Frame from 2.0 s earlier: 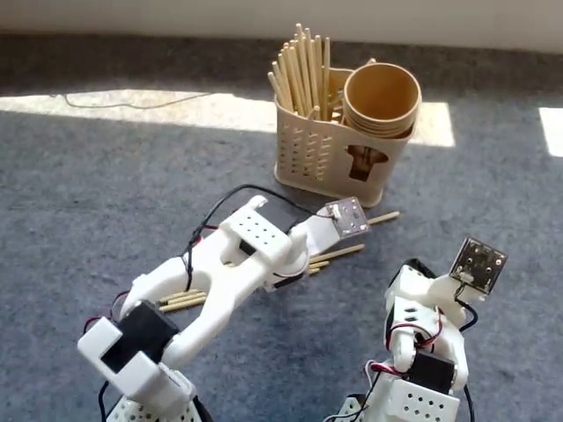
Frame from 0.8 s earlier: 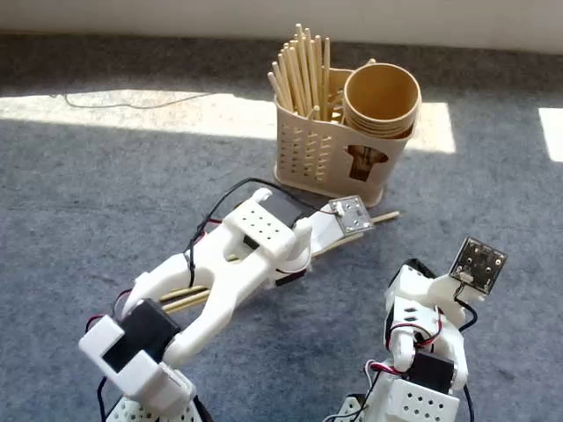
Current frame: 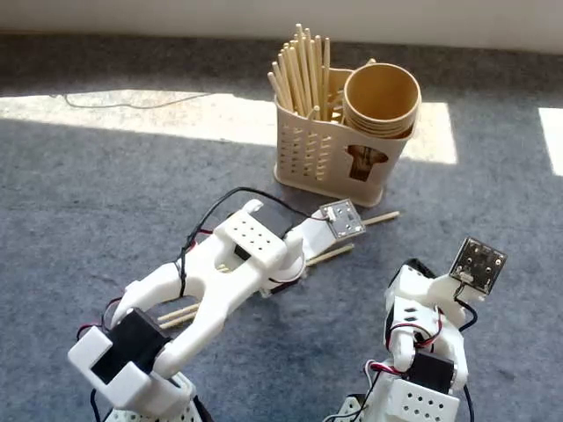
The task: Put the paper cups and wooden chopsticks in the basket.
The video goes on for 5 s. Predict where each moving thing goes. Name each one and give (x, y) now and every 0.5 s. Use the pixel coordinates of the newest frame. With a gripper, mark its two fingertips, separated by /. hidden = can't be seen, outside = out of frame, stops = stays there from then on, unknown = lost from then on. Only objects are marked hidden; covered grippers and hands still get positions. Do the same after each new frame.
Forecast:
wooden chopstick: (279, 273) (277, 273) (274, 274) (259, 272) (270, 236) (314, 154) (342, 67) (328, 33) (315, 44) (311, 74) (309, 89)
wooden chopstick: (236, 292) (242, 284) (244, 276) (239, 273) stops
wooden chopstick: (237, 298) (238, 290) (238, 282) (236, 279) stops
wooden chopstick: (238, 279) (238, 276) (239, 269) stops
left gripper: (259, 272)/(265, 287) (262, 270)/(267, 284) (267, 272)/(271, 281) (264, 263)/(268, 270) (272, 230)/(278, 237) (303, 160)/(311, 166) (334, 72)/(345, 78) (324, 22)/(338, 26) (316, 26)/(334, 30) (322, 55)/(344, 60) (319, 74)/(345, 80)

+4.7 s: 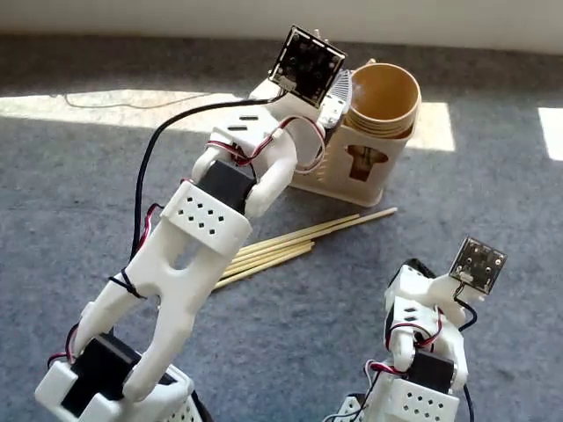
wooden chopstick: (238, 270) (238, 270) (238, 270) (238, 270) (238, 270) (238, 270) (238, 270) (238, 270) (242, 274) (245, 281) (245, 282)
wooden chopstick: (236, 278) (236, 278) (236, 278) (236, 278) (236, 278) (236, 278) (236, 278) (236, 278) (239, 280) (242, 288) (242, 288)
left gripper: (324, 67)/(348, 72) (316, 79)/(343, 85) (299, 118)/(325, 128) (280, 173)/(299, 187) (262, 227)/(274, 244) (256, 255)/(264, 273) (262, 255)/(268, 270) (267, 255)/(272, 268) (271, 258)/(277, 270) (273, 264)/(278, 275) (273, 267)/(276, 274)

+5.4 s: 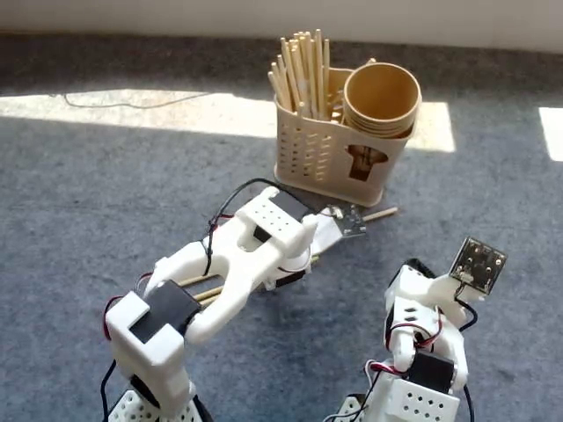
wooden chopstick: (244, 282) (268, 244) (286, 185) (325, 117) (341, 67) (343, 57) (346, 66) (349, 75) stops
left gripper: (274, 267)/(276, 273) (277, 235)/(281, 241) (299, 165)/(305, 171) (339, 88)/(347, 93) (352, 38)/(364, 44) (342, 48)/(356, 57) (328, 88)/(344, 99) (314, 127)/(332, 141) (293, 176)/(309, 193) (273, 228)/(284, 246) (261, 264)/(269, 281)

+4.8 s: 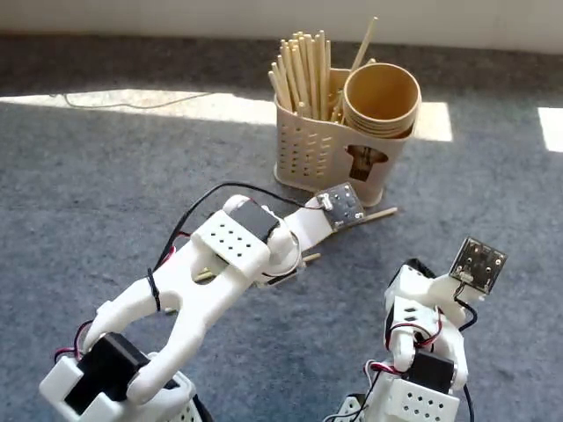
wooden chopstick: (350, 79) (350, 79) (350, 79) (350, 79) (350, 79) (350, 79) (350, 79) (347, 80) (340, 83) stops
wooden chopstick: (243, 283) (243, 283) (246, 281) (255, 264) (277, 212) (319, 131) (348, 59) (335, 67) (335, 113) (335, 131) (335, 131)
left gripper: (262, 258)/(271, 276) (264, 267)/(270, 281) (273, 265)/(277, 273) (281, 247)/(285, 253) (299, 188)/(305, 194) (334, 104)/(344, 110) (353, 31)/(368, 37) (334, 28)/(351, 33) (317, 68)/(339, 74) (256, 121)/(283, 128) (188, 165)/(214, 168)

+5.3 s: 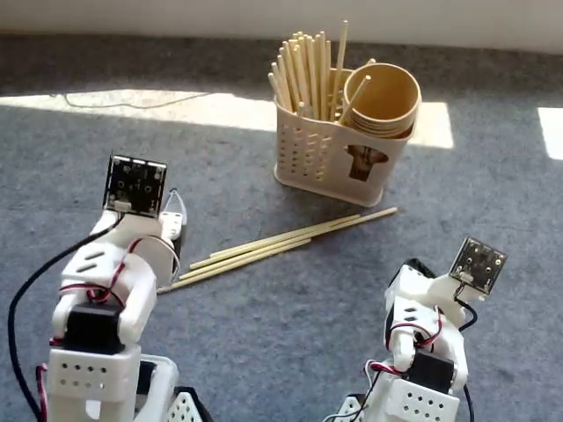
wooden chopstick: (236, 266) (236, 266) (236, 266) (236, 266) (236, 266) (236, 266) (236, 266) (236, 267) (235, 271) (234, 275) (234, 277)
left gripper: (150, 189)/(174, 191) (120, 223)/(145, 222) (121, 261)/(143, 260) (123, 265)/(145, 264) (123, 262)/(145, 260) stops
right gripper: (408, 263)/(417, 261) (408, 263)/(417, 261) (390, 258)/(399, 256) (358, 252)/(371, 250) (324, 247)/(341, 243) (298, 244)/(319, 239) (285, 246)/(308, 238) (282, 248)/(305, 241) (281, 251)/(303, 242) (280, 252)/(301, 244) (280, 255)/(299, 246)

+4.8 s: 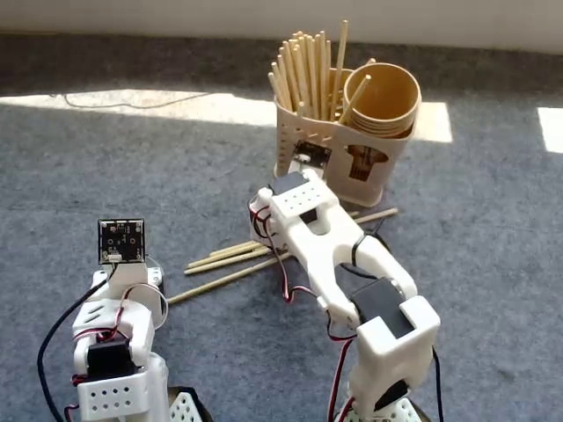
wooden chopstick: (234, 277) (235, 277) (235, 278) (236, 280) (237, 282) (238, 283) (238, 283) (238, 284) (239, 282) (253, 288) (270, 279)
wooden chopstick: (262, 252) (263, 257) (263, 262) (263, 263) (263, 263) (263, 263) (263, 263) (263, 264) (262, 272) (269, 285) (294, 280)
left gripper: (123, 259)/(145, 258) (123, 259)/(145, 258) (123, 259)/(145, 258) (120, 261)/(142, 259) (114, 262)/(136, 261) (102, 273)/(122, 273) (91, 276)/(111, 274) (86, 277)/(106, 274) (89, 275)/(109, 273) stops
right gripper: (280, 253)/(299, 244) (280, 257)/(299, 247) (280, 261)/(300, 250) (280, 264)/(299, 251) (281, 268)/(298, 251) (273, 280)/(287, 257) (263, 285)/(272, 260) (255, 288)/(261, 264) (255, 286)/(258, 271) (265, 291)/(267, 282) (281, 284)/(284, 275)

